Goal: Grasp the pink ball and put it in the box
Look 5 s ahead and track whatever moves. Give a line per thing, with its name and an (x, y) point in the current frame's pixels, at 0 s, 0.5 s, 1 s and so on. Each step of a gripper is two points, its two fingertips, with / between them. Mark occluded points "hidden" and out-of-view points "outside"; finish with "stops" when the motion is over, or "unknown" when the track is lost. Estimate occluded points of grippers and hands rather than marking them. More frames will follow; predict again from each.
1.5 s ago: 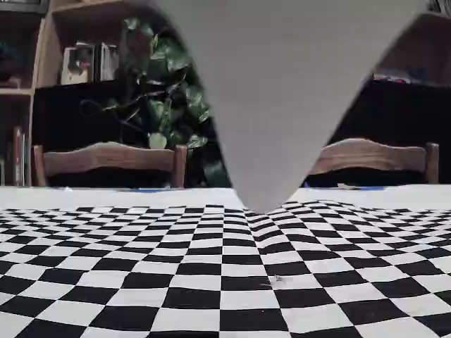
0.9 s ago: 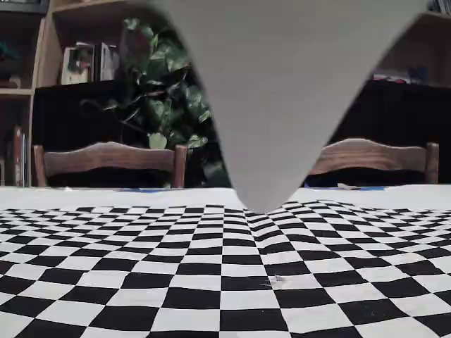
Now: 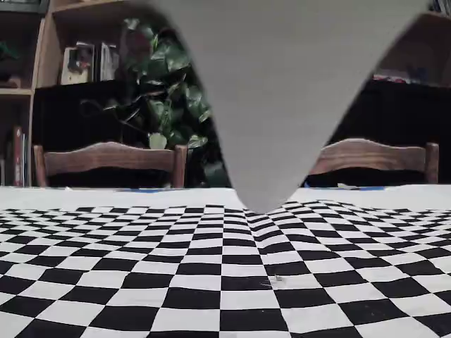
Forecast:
white robot gripper: (259, 208)/(262, 211) (259, 207)/(262, 211) (259, 207)/(262, 211) (259, 207)/(262, 211) (259, 207)/(262, 211) (259, 207)/(262, 211) (259, 207)/(262, 211) (259, 204)/(262, 208) (259, 199)/(262, 203) (259, 196)/(262, 200) outside

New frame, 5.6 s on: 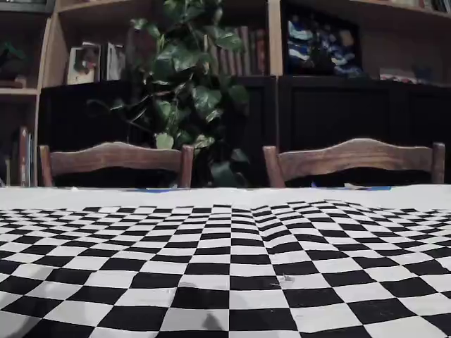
pink faceted ball: hidden hidden hidden hidden hidden hidden (314, 238) (288, 238) (244, 239) (201, 239) (207, 239)

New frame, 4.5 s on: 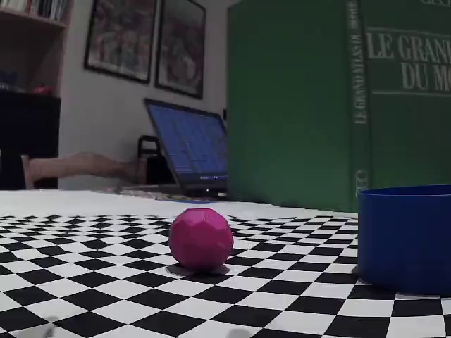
pink faceted ball: (201, 239) (207, 239) (213, 239) (216, 239) (216, 239) (216, 239) (216, 239) (216, 239) (216, 239) (220, 239) (223, 238)
white robot gripper: outside outside (130, 70)/(278, 75) (133, 90)/(277, 96) (138, 122)/(275, 128) (146, 150)/(273, 157) (150, 168)/(272, 175) (154, 184)/(271, 191) (157, 200)/(271, 207) (159, 216)/(270, 223) (160, 233)/(270, 239)

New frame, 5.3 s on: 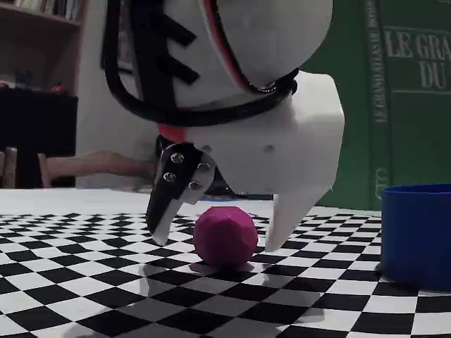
pink faceted ball: (225, 237) (224, 238) (222, 238) (223, 238) (230, 236) (238, 233) (238, 173) (237, 137) (237, 125) (237, 108) (237, 96)
white robot gripper: (161, 242)/(270, 249) (162, 247)/(270, 253) (162, 251)/(269, 258) (166, 255)/(269, 261) (183, 256)/(271, 259) (200, 257)/(272, 258) (203, 197)/(269, 197) (203, 163)/(268, 163) (202, 152)/(269, 153) (202, 136)/(270, 136) (201, 124)/(270, 125)

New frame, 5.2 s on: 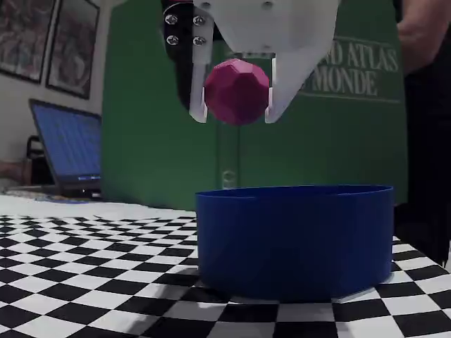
pink faceted ball: (237, 92) (237, 94) (237, 97) (237, 100) (237, 114) (236, 134) (237, 140) (237, 144) (237, 145) hidden hidden
white robot gripper: (201, 120)/(270, 120) (200, 123)/(270, 123) (200, 126)/(271, 127) (199, 130)/(272, 130) (198, 143)/(272, 144) (197, 164)/(272, 165) (198, 168)/(273, 169) (199, 172)/(274, 172) (198, 173)/(274, 174) (187, 165)/(273, 168) (168, 150)/(272, 158)

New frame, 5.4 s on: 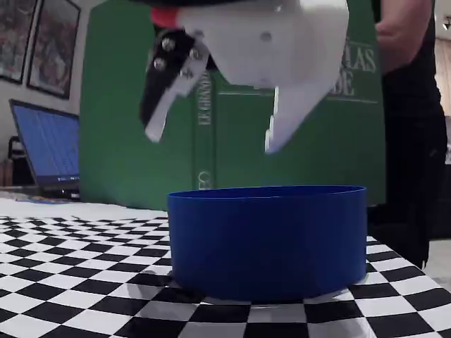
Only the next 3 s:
white robot gripper: (154, 138)/(271, 150) (191, 94)/(267, 103) (228, 50)/(264, 56) (257, 23)/(260, 27) (255, 61)/(258, 64) (259, 145)/(261, 149) (261, 196)/(264, 199)

